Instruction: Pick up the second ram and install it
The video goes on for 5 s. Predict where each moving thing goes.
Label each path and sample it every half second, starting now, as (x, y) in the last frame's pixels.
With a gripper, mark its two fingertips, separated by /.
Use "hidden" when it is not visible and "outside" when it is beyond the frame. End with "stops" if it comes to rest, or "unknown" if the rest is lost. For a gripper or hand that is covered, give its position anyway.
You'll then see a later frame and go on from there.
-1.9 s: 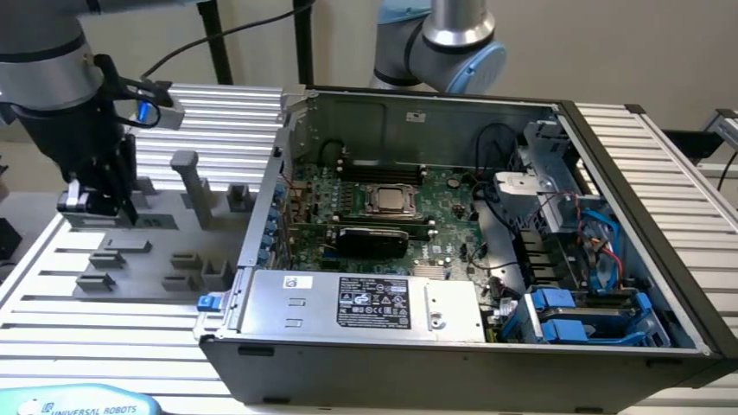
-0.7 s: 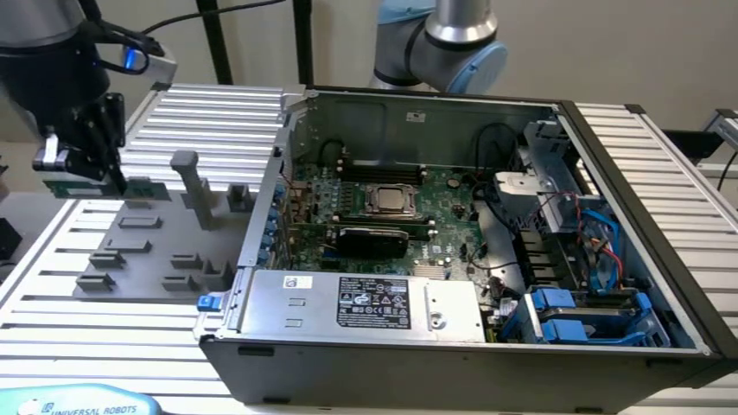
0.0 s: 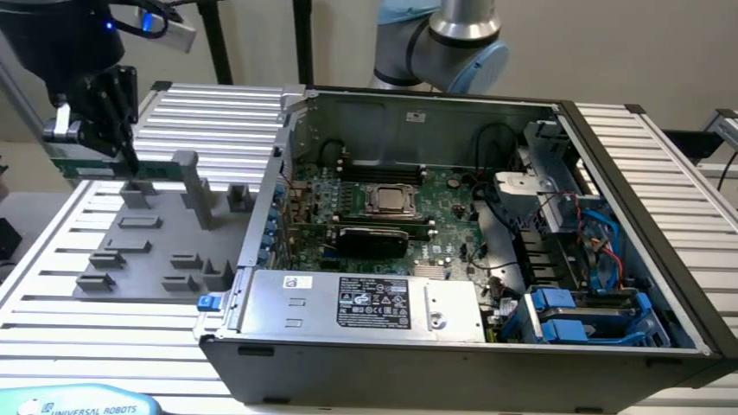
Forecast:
green RAM stick: (119, 169) (132, 154) (147, 138) (164, 122) (185, 116) (208, 113) (232, 114) (256, 116) (280, 118) (303, 120) (327, 122)
gripper: (130, 169)/(129, 172) (144, 153)/(143, 156) (159, 137)/(158, 139) (177, 122)/(176, 124) (198, 115)/(197, 117) (221, 114)/(221, 116) (245, 115)/(244, 117) (269, 116)/(268, 118) (292, 118)/(292, 120) (316, 120)/(316, 122) (339, 123)/(339, 125)

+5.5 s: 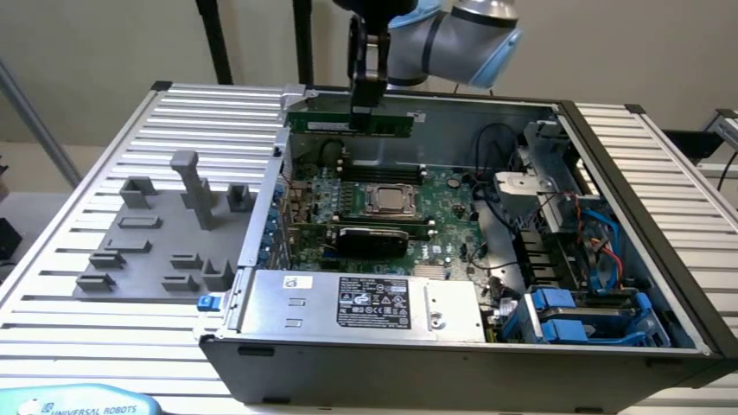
green RAM stick: (351, 124) (359, 125) (368, 125) (377, 126) (382, 129) (384, 133) (387, 137) (387, 138) stops
gripper: (360, 125)/(360, 127) (376, 125)/(377, 127) (384, 124)/(385, 126) (388, 124)/(388, 126) (389, 128)/(390, 130) (392, 133)/(392, 135) (395, 136)/(395, 138) (395, 139)/(395, 140) stops

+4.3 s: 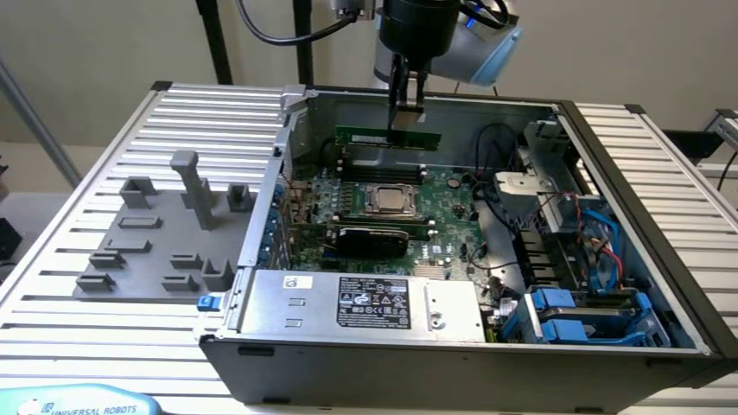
green RAM stick: (387, 138) (387, 142) (387, 146) (390, 151) (394, 157) (394, 163) (394, 169) (392, 175) (390, 180) (388, 185) (386, 190)
gripper: (395, 139)/(395, 140) (395, 141)/(395, 143) (394, 146)/(395, 148) (397, 152)/(397, 154) (402, 158)/(402, 160) (402, 164)/(403, 166) (401, 170)/(401, 171) (398, 175)/(398, 177) (396, 180)/(396, 182) (394, 185)/(394, 187) (393, 190)/(393, 192)

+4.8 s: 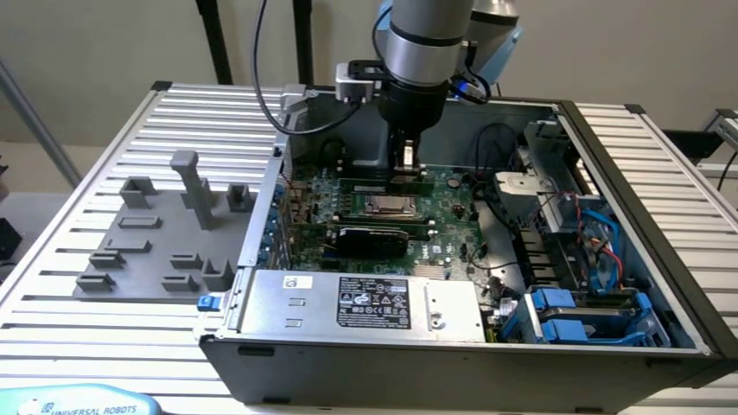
green RAM stick: (386, 188) (386, 193) (386, 198) (385, 203) (385, 207) (385, 210) stops
gripper: (393, 188)/(393, 190) (393, 193)/(393, 194) (393, 197)/(393, 199) (392, 202)/(392, 204) (392, 207)/(392, 209) stops

